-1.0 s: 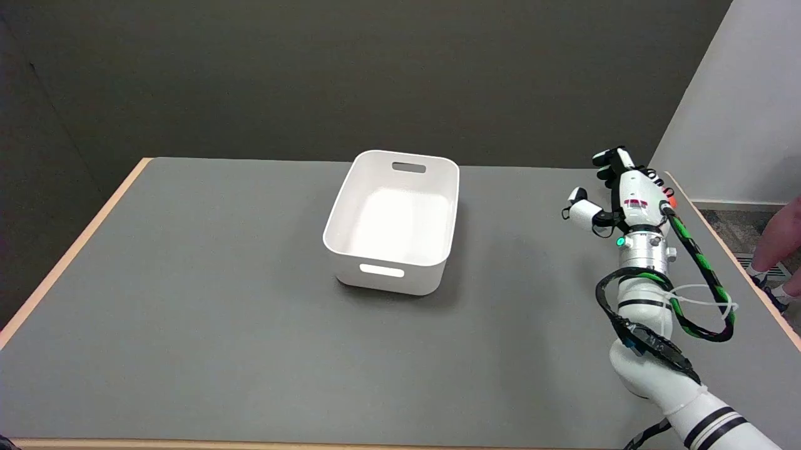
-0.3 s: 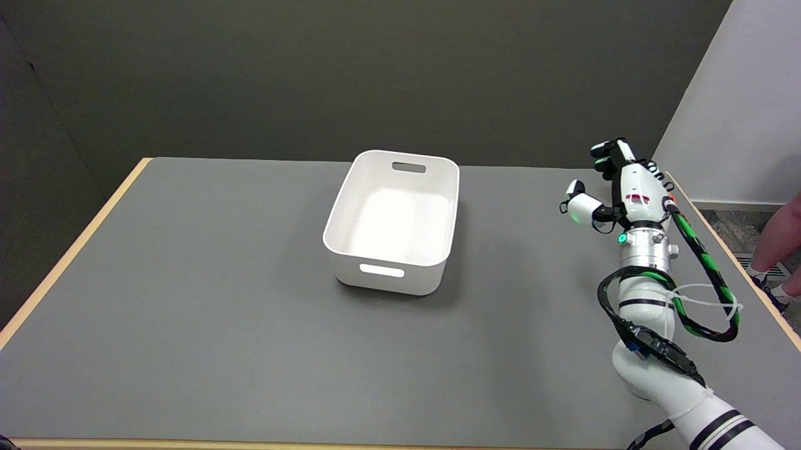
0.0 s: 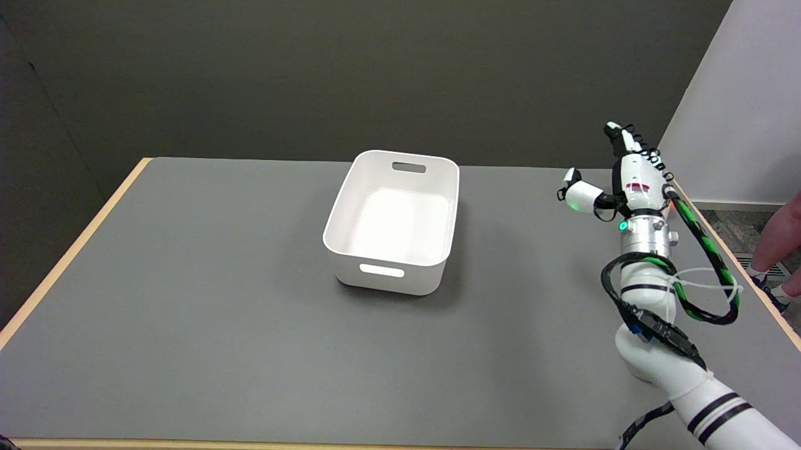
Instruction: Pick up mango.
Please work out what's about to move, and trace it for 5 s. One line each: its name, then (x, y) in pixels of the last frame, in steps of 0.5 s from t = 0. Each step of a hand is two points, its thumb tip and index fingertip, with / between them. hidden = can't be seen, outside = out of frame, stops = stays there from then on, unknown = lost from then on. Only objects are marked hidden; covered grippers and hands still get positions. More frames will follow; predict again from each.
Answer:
five-fingered robot hand: (573, 170)/(607, 126) (592, 167)/(632, 127) (632, 193)/(676, 157) (656, 190)/(703, 155) (643, 166)/(692, 129) (607, 162)/(649, 124) (620, 167)/(655, 128) (634, 184)/(663, 148) (628, 196)/(653, 158) (621, 200)/(642, 162) (621, 201)/(641, 164)

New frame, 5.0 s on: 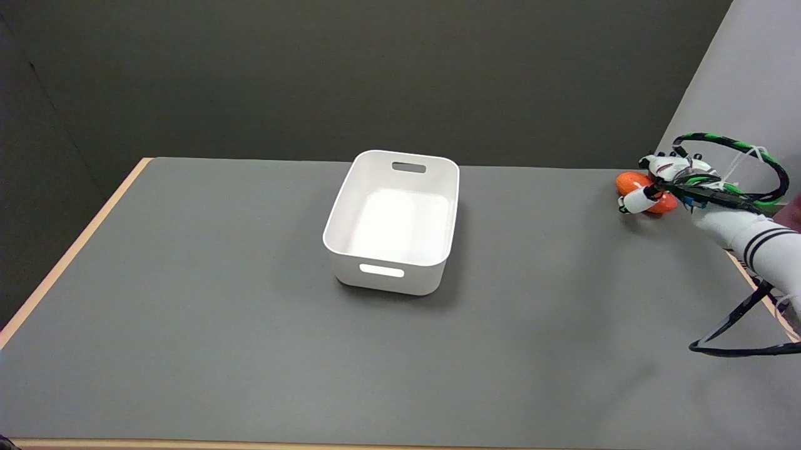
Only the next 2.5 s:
orange mango: (646, 193) (646, 196) (644, 197) (632, 190) (616, 156) (613, 125)
five-fingered robot hand: (621, 201)/(641, 164) (628, 205)/(651, 177) (626, 206)/(649, 180) (614, 199)/(638, 172) (598, 165)/(626, 139) (593, 134)/(623, 109)

